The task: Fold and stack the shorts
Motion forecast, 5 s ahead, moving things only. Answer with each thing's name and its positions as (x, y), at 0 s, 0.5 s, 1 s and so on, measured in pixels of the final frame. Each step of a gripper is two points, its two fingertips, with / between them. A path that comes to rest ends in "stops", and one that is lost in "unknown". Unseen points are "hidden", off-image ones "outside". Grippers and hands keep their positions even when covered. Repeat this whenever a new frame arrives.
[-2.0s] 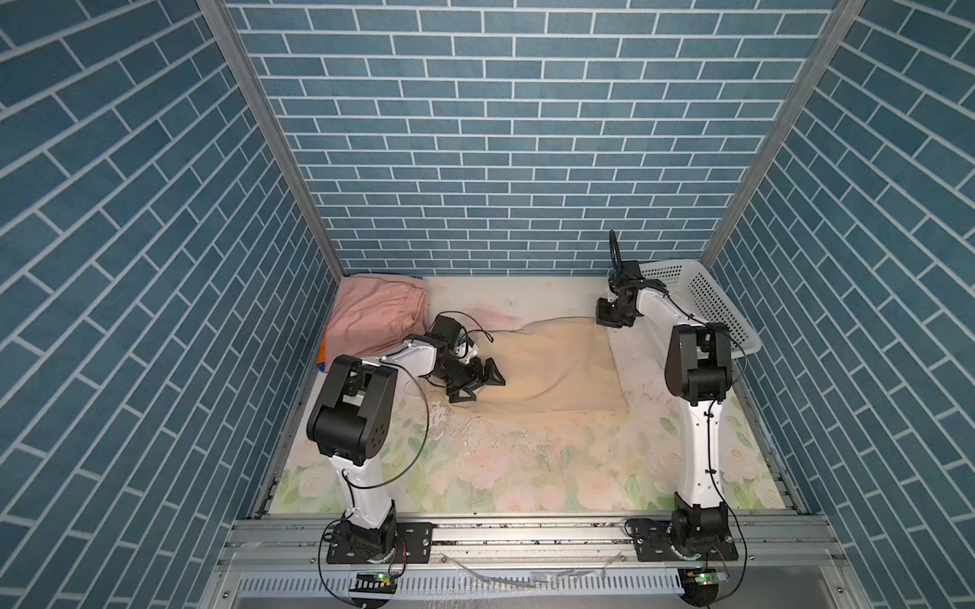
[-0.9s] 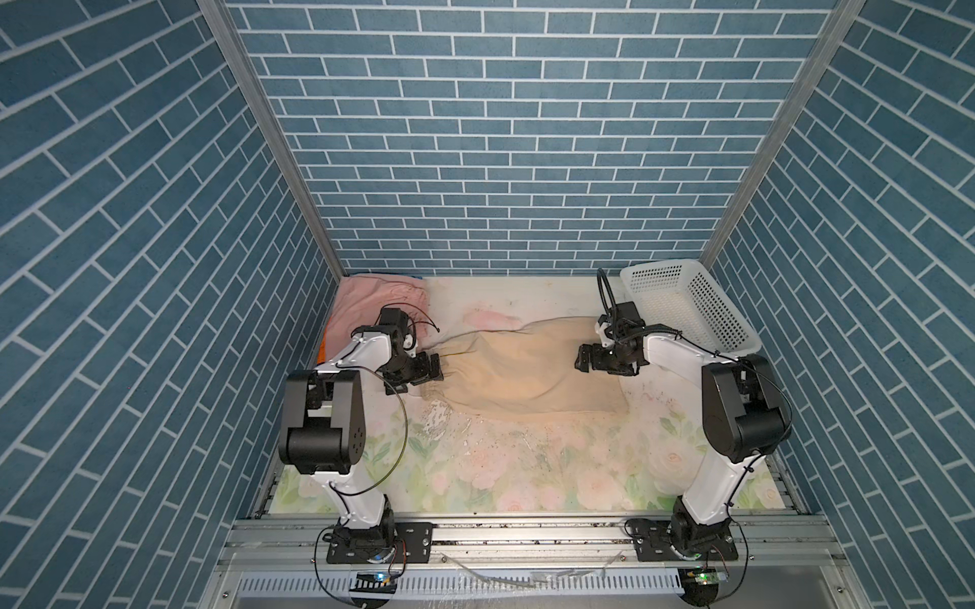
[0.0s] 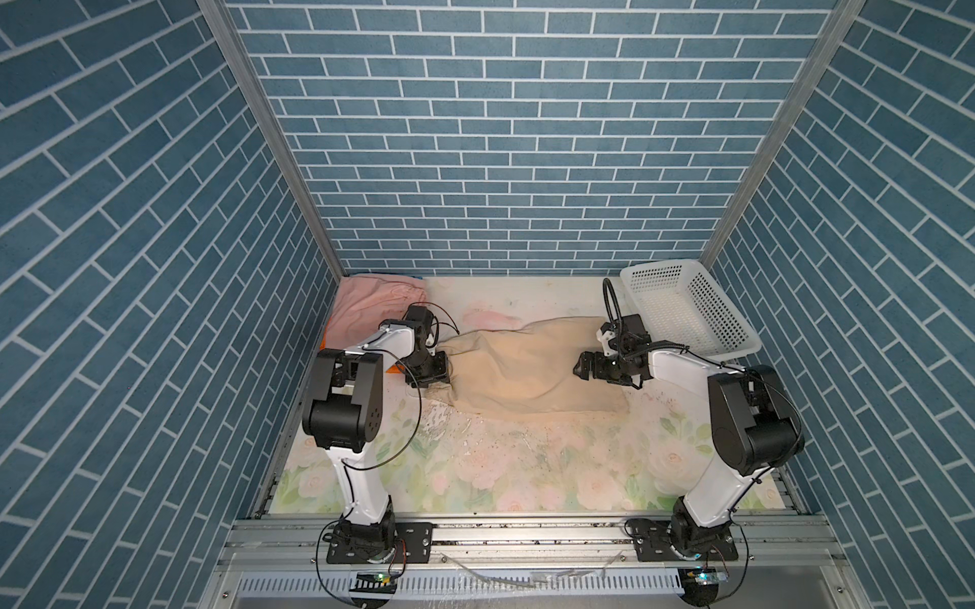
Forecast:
beige shorts: (535, 368) (535, 368) (537, 367) (538, 367) (538, 367) (538, 367) (541, 365) (547, 365) (553, 365) (558, 365) (562, 365)
robot's left gripper: (433, 386)/(449, 382) (439, 382)/(440, 382) (440, 362)/(442, 362) (442, 363)/(444, 363) (440, 370)/(442, 370) (441, 365)/(443, 366) (450, 352)/(452, 353) (475, 345)/(477, 346) (506, 348)/(508, 349) (533, 354)/(535, 354) (546, 351)/(548, 350)
robot's right gripper: (575, 371)/(604, 376) (576, 367)/(606, 373) (558, 342)/(587, 348) (494, 333)/(516, 346) (487, 321)/(504, 336) (499, 306)/(515, 321) (532, 320)/(552, 331) (583, 360)/(612, 370) (587, 377)/(617, 386) (584, 373)/(612, 381) (581, 370)/(609, 378)

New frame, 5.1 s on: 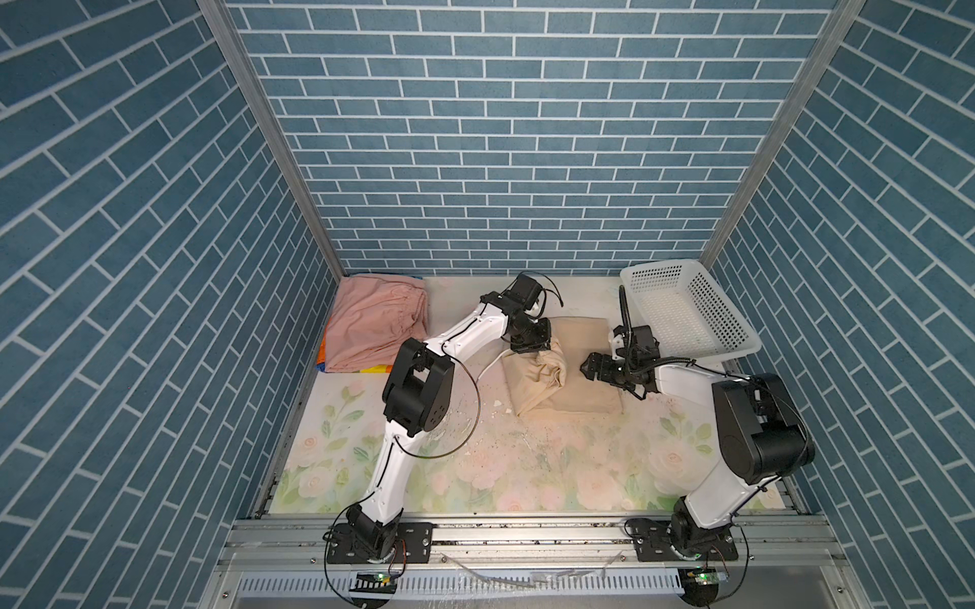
robot's left gripper: (548, 349)/(550, 348) (561, 349)/(565, 348) (551, 340)/(581, 332) (515, 343)/(536, 325) (537, 356)/(555, 336) (540, 386)/(559, 367) (552, 374)/(574, 359) (542, 404)/(565, 390) (536, 380)/(566, 376) (504, 352)/(537, 353) (512, 368)/(540, 366)
robot's right gripper: (580, 370)/(608, 378) (579, 368)/(605, 376) (588, 375)/(617, 385) (563, 350)/(597, 350) (590, 381)/(625, 381) (598, 386)/(633, 390) (566, 324)/(593, 336) (561, 328)/(584, 342) (569, 326)/(592, 338) (571, 370)/(595, 382) (578, 356)/(602, 367)

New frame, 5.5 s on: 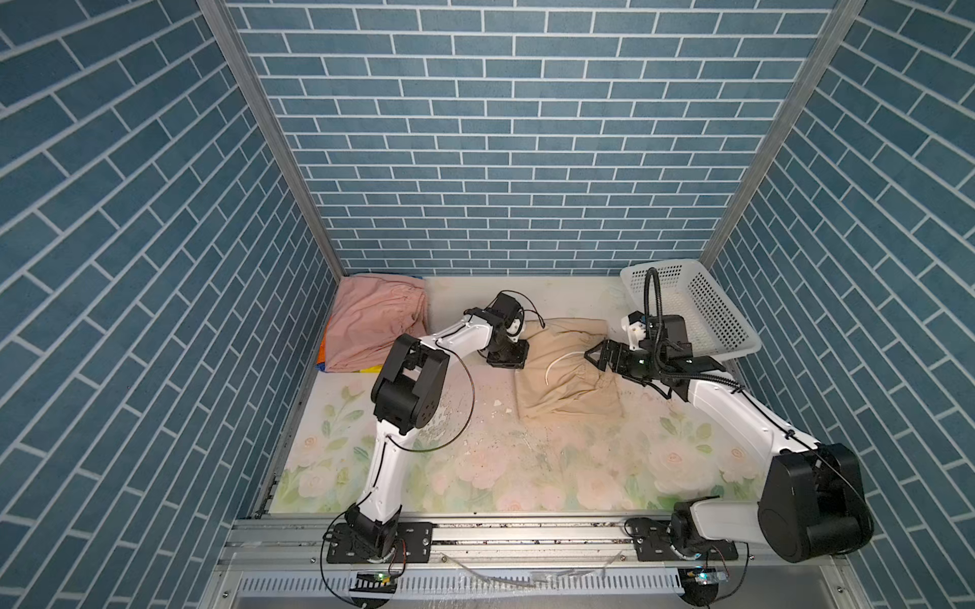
beige shorts: (567, 367) (500, 346) (460, 330) (421, 314) (392, 309) (382, 318) stops
robot's left gripper: (521, 366)/(522, 366) (473, 317)/(473, 317) (423, 284)/(423, 284) (395, 267)/(396, 267) (355, 274)/(356, 274) (336, 306)/(337, 306) (309, 291)/(349, 290) (351, 283)/(393, 279) (357, 359)/(395, 351) (365, 360)/(402, 354) (379, 362)/(417, 361)
robot's right gripper: (586, 355)/(613, 365) (562, 359)/(588, 366) (522, 341)/(548, 345) (503, 333)/(527, 337) (499, 337)/(523, 343) (497, 341)/(520, 347) (508, 340)/(534, 345) (630, 314)/(670, 320) (660, 368)/(701, 373) (657, 362)/(697, 370) (659, 359)/(698, 367)

